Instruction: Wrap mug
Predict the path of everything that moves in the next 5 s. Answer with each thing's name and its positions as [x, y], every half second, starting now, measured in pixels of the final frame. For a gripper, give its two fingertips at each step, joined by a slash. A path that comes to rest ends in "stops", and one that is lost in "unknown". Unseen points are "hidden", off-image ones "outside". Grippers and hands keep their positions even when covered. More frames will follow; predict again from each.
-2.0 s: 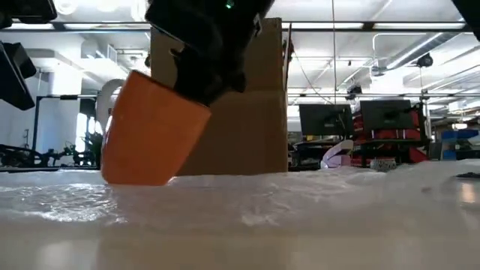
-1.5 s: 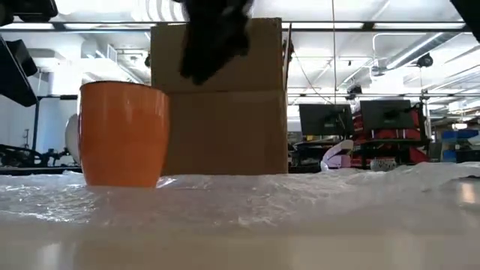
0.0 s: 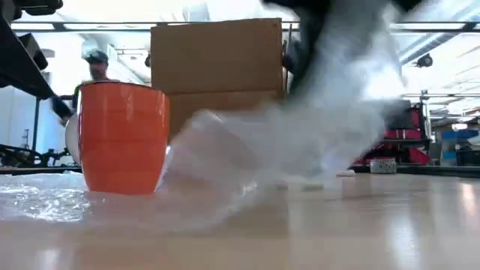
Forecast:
orange mug: [121, 138] [121, 139] [121, 139] [121, 139] [121, 139] [121, 139] [121, 139] [116, 139] [110, 139] [108, 138] [96, 135]
bubble wrap sheet: [236, 143] [143, 123] [117, 122] [110, 121] [112, 122] [110, 128] [110, 131] [105, 134] [97, 139] [96, 138] [91, 135]
left gripper: [51, 97]/[47, 66] [53, 116]/[48, 89] [42, 127]/[48, 96] [44, 121]/[53, 95] [61, 79]/[76, 63] [83, 77]/[102, 63] [95, 94]/[111, 79] [93, 91]/[106, 75] [92, 87]/[104, 70] [98, 89]/[111, 82] [85, 101]/[102, 85]
right gripper: [294, 96]/[300, 86] [185, 53]/[191, 47] [152, 67]/[159, 62] [144, 84]/[151, 80] [144, 91]/[151, 87] [147, 92]/[154, 88] [147, 67]/[153, 62] [138, 68]/[145, 65] [127, 90]/[136, 92] [134, 78]/[143, 80] [172, 47]/[179, 46]

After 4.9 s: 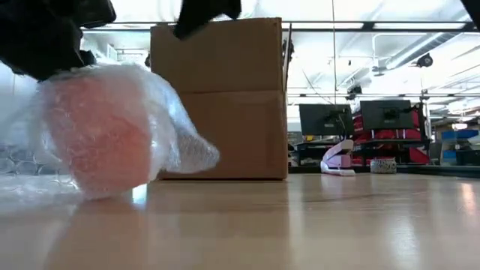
orange mug: [95, 135] [101, 135] [105, 136] [110, 137] [113, 137] [113, 137] [111, 136] [108, 135] [113, 134] [117, 132] [106, 129]
bubble wrap sheet: [91, 135] [91, 137] [91, 134] [91, 131] [94, 132] [94, 132] [92, 133] [90, 132] [91, 131] [95, 127] [90, 124]
left gripper: [84, 102]/[101, 86] [90, 97]/[105, 81] [105, 74]/[90, 65] [111, 61]/[82, 56] [81, 87]/[103, 76] [108, 71]/[94, 65] [113, 70]/[94, 64] [93, 85]/[109, 73] [108, 73]/[103, 67] [98, 63]/[100, 51] [69, 71]/[97, 52]
right gripper: [176, 37]/[182, 36] [156, 86]/[163, 86] [139, 85]/[147, 87] [125, 78]/[134, 81] [127, 51]/[135, 51] [127, 78]/[137, 81] [135, 79]/[145, 82] [146, 71]/[154, 73] [132, 73]/[142, 77] [147, 79]/[158, 84] [169, 84]/[178, 86]

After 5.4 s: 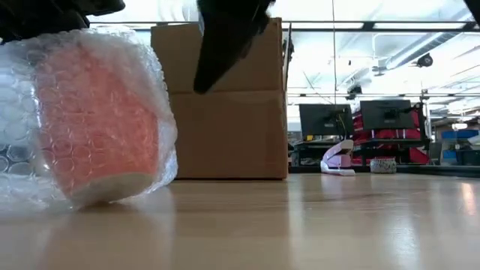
orange mug: [91, 126] [90, 127] [87, 127] [89, 128] [92, 129] [96, 130] [98, 130] stops
left gripper: [56, 75]/[83, 60] [72, 75]/[107, 52] [78, 76]/[105, 62] [79, 76]/[106, 62] [79, 75]/[107, 59] [80, 74]/[108, 57] [89, 70]/[111, 56] [98, 65]/[115, 54] [99, 63]/[114, 54] [90, 62]/[106, 54] [70, 67]/[87, 57]
right gripper: [197, 92]/[203, 91] [147, 127]/[155, 130] [155, 52]/[161, 54] [151, 50]/[158, 51] [143, 65]/[151, 67] [134, 76]/[144, 79] [124, 71]/[134, 74] [114, 66]/[124, 69] [110, 64]/[120, 68] [107, 61]/[116, 65] [113, 61]/[122, 64]

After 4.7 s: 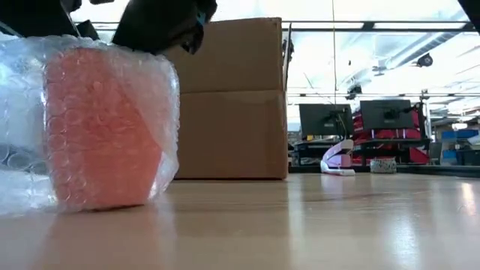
left gripper: [86, 62]/[103, 54] [59, 70]/[75, 58] [32, 79]/[47, 63] [46, 47]/[29, 56] outside outside [89, 35]/[81, 38] [122, 46]/[109, 54] [108, 58]/[110, 54] [92, 60]/[102, 49] [66, 22]/[57, 27]
right gripper: [105, 60]/[115, 64] [118, 62]/[127, 65] [131, 63]/[140, 66] [212, 97]/[218, 98] [246, 166]/[254, 168] [217, 170]/[225, 173] [175, 155]/[183, 160] [175, 136]/[182, 140] [154, 103]/[162, 107] [137, 77]/[147, 81] [141, 78]/[151, 83]

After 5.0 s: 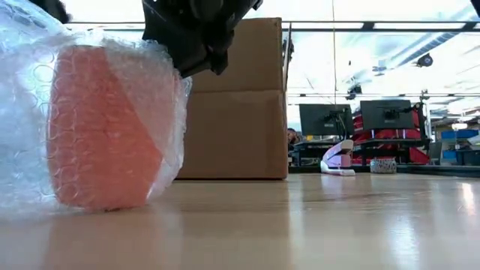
bubble wrap sheet: [87, 118] [87, 114] [86, 111] [87, 111] [88, 118] [89, 124] [89, 128] [89, 128] [89, 124] stops
left gripper: [66, 22]/[57, 27] [74, 28]/[71, 29] [82, 34]/[85, 30] [90, 41]/[95, 37] [99, 51]/[97, 50] [107, 60]/[100, 64] [113, 66]/[102, 72] [115, 65]/[103, 72] [122, 52]/[109, 60] [83, 64]/[105, 54] [95, 60]/[106, 56]
right gripper: [141, 78]/[151, 83] [130, 52]/[141, 56] [119, 27]/[130, 29] [118, 15]/[129, 18] [131, 25]/[141, 28] [145, 35]/[153, 38] [147, 51]/[155, 54] [133, 75]/[143, 79] [129, 71]/[139, 76] [126, 36]/[133, 40] [126, 46]/[135, 51]

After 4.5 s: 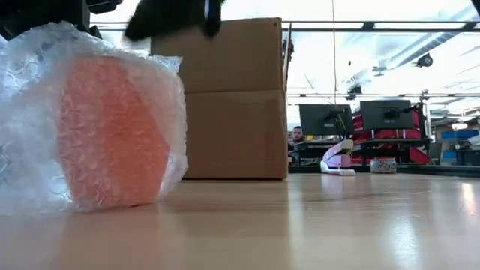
orange mug: [112, 131] [113, 131] [114, 131] [115, 131] [113, 130] [111, 129] [119, 126] [120, 125] [129, 130] [135, 135] [137, 136]
bubble wrap sheet: [89, 123] [90, 123] [90, 123] [91, 122] [90, 122] [90, 122] [98, 117] [100, 114] [119, 122] [130, 130] [131, 130]
left gripper: [83, 64]/[105, 54] [95, 60]/[106, 56] [108, 57]/[108, 58] [120, 54]/[109, 60] [105, 55]/[107, 56] [89, 56]/[105, 52] [75, 58]/[94, 47] [59, 67]/[81, 47] [69, 94]/[95, 60] [77, 109]/[103, 76] [80, 105]/[107, 79]
right gripper: [126, 36]/[133, 40] [126, 46]/[135, 51] [126, 57]/[136, 62] [126, 67]/[137, 73] [135, 68]/[146, 73] [144, 69]/[154, 73] [145, 70]/[157, 74] [145, 68]/[158, 73] [138, 70]/[150, 74] [138, 52]/[147, 57] [141, 68]/[151, 71]

